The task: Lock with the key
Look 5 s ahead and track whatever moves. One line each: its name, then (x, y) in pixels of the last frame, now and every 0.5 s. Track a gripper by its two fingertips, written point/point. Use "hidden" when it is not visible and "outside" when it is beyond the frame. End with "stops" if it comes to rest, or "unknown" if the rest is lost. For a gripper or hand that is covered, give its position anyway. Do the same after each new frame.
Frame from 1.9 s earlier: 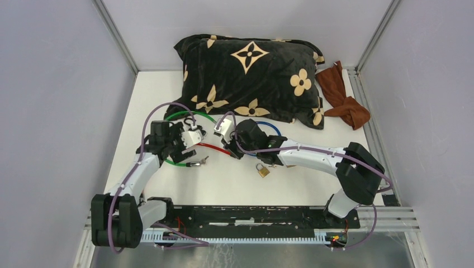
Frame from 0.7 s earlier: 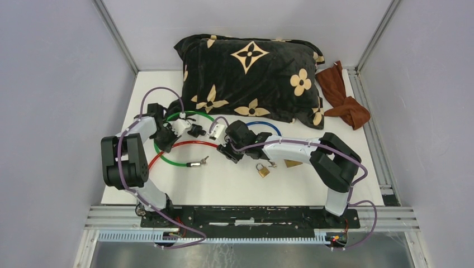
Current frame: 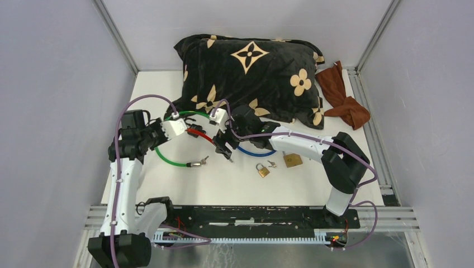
red cable lock: (185, 155) (187, 156) (189, 156) (213, 141) (235, 125) (223, 121) (204, 119) (184, 125) (165, 130) stops
keys of red cable lock: hidden hidden (138, 194) (178, 178) (217, 162) (211, 167) (208, 166) (208, 157) (207, 149) stops
robot's left gripper: (162, 133)/(162, 133) (167, 133)/(167, 133) (171, 134)/(171, 135) (180, 127)/(190, 140) (190, 140)/(200, 155) (198, 144)/(206, 156) (199, 138)/(200, 139) (181, 123)/(180, 122) (181, 128)/(180, 127) stops
robot's right gripper: (217, 150)/(224, 134) (218, 148)/(223, 138) (228, 148)/(228, 147) (244, 122)/(245, 120) (258, 107)/(259, 105) (255, 93)/(257, 90) (232, 98)/(233, 96) (182, 123)/(183, 120) (175, 130)/(175, 128) (176, 133)/(176, 131) (178, 134)/(178, 131)

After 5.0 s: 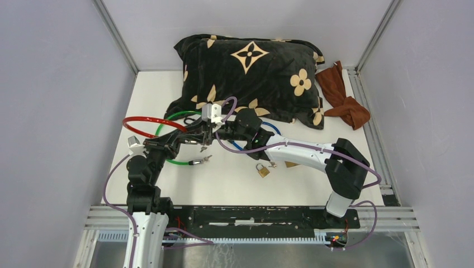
red cable lock: (163, 130) (164, 138) (166, 138) (167, 123) (162, 114) (157, 110) (153, 111) (150, 117) stops
keys of red cable lock: (204, 147) (205, 147) (207, 149) (203, 151) (199, 145) (198, 142) (197, 140) stops
robot's left gripper: (181, 130)/(180, 128) (184, 134)/(183, 133) (186, 136)/(185, 134) (185, 136)/(184, 135) (179, 126)/(178, 125) (173, 121)/(173, 121) (169, 122)/(170, 123) (166, 123)/(167, 125) stops
robot's right gripper: (178, 134)/(178, 131) (180, 140)/(180, 138) (187, 140)/(187, 138) (189, 144)/(189, 135) (189, 146)/(189, 132) (190, 151)/(187, 128) (192, 157)/(187, 134) (198, 153)/(193, 129) (193, 143)/(190, 130) (192, 146)/(190, 139) (190, 143)/(190, 141)

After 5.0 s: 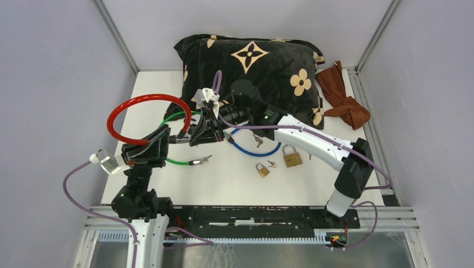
red cable lock: (148, 119) (146, 108) (152, 107) (158, 106) (194, 126) (217, 164) (232, 156) (233, 170) (232, 181) stops
keys of red cable lock: (193, 139) (193, 137) (213, 136) (233, 135) (251, 133) (263, 135) (262, 140) (260, 143) (240, 167) (234, 181) (234, 185)
robot's left gripper: (165, 123)/(166, 125) (165, 120)/(165, 120) (167, 120)/(167, 120) (150, 115)/(151, 115) (183, 136)/(185, 137) (205, 161)/(205, 163) (218, 147)/(218, 149) (216, 167)/(215, 174) (221, 173)/(215, 195) (206, 140)/(219, 160) (191, 130)/(209, 139)
robot's right gripper: (190, 143)/(190, 142) (189, 138)/(189, 138) (193, 133)/(193, 133) (236, 136)/(236, 135) (253, 129)/(253, 128) (264, 134)/(264, 134) (265, 140)/(266, 140) (262, 144)/(262, 144) (242, 169)/(242, 168) (233, 181)/(235, 174) (232, 171)/(240, 150)

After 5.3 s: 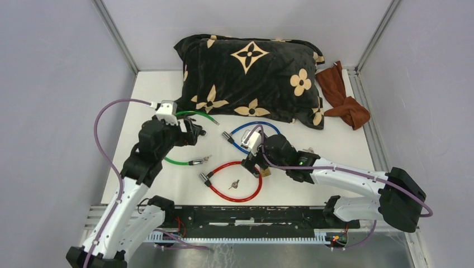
green cable lock: (186, 138) (186, 138) (186, 138) (186, 138) (189, 140) (191, 138) (188, 133) (192, 134) (199, 128) (208, 106) (215, 102)
keys of green cable lock: (207, 158) (207, 158) (207, 158) (207, 158) (206, 165) (199, 170) (191, 169) (193, 172) (198, 165) (211, 137) (219, 148)
robot's left gripper: (178, 126)/(198, 128) (151, 123)/(171, 125) (151, 132)/(165, 133) (153, 143)/(167, 140) (163, 155)/(167, 153) (158, 140)/(158, 140) (154, 129)/(154, 129) (162, 131)/(162, 131) (164, 131)/(164, 131) (171, 132)/(181, 134) (177, 130)/(187, 134)
robot's right gripper: (245, 165)/(255, 145) (251, 161)/(262, 142) (251, 162)/(261, 143) (250, 162)/(260, 142) (251, 161)/(261, 141) (243, 152)/(253, 131) (205, 118)/(214, 100) (213, 120)/(221, 111) (219, 118)/(220, 117) (230, 97)/(231, 96) (237, 69)/(238, 68)

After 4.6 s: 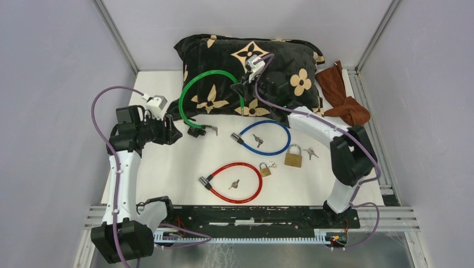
green cable lock: (211, 100) (216, 103) (232, 86) (235, 102) (225, 109) (217, 107) (194, 113) (159, 127) (153, 127) stops
keys of green cable lock: (215, 130) (221, 155) (229, 123) (238, 139) (235, 148) (235, 144) (226, 139) (210, 135) (204, 131) stops
robot's left gripper: (172, 132)/(182, 134) (180, 128)/(190, 133) (198, 137)/(207, 151) (210, 135)/(219, 144) (214, 139)/(217, 142) (214, 144)/(214, 145) (202, 131)/(203, 132) (178, 136)/(179, 137) stops
robot's right gripper: (233, 84)/(234, 84) (240, 67)/(241, 65) (262, 61)/(263, 60) (262, 74)/(263, 73) (249, 80)/(250, 79) (243, 76)/(244, 75) (228, 87)/(229, 86) (178, 102)/(178, 100) (174, 102)/(174, 100) stops

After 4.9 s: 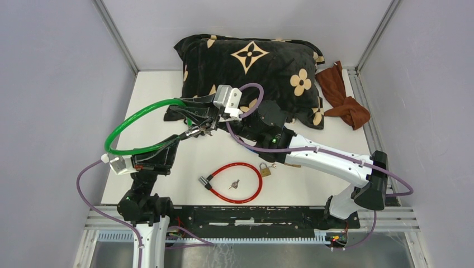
green cable lock: (152, 127) (152, 127) (152, 128) (150, 131) (149, 135) (150, 136) (150, 136) (150, 136) (150, 136) (150, 130) (152, 124)
robot's right gripper: (172, 102)/(173, 100) (173, 106)/(174, 104) (176, 112)/(177, 110) (177, 117)/(179, 111) (176, 135)/(179, 117) (186, 147)/(186, 114) (207, 131)/(206, 110) (205, 134)/(203, 123) (204, 135)/(202, 127) (201, 131)/(201, 131) (207, 131)/(207, 130)

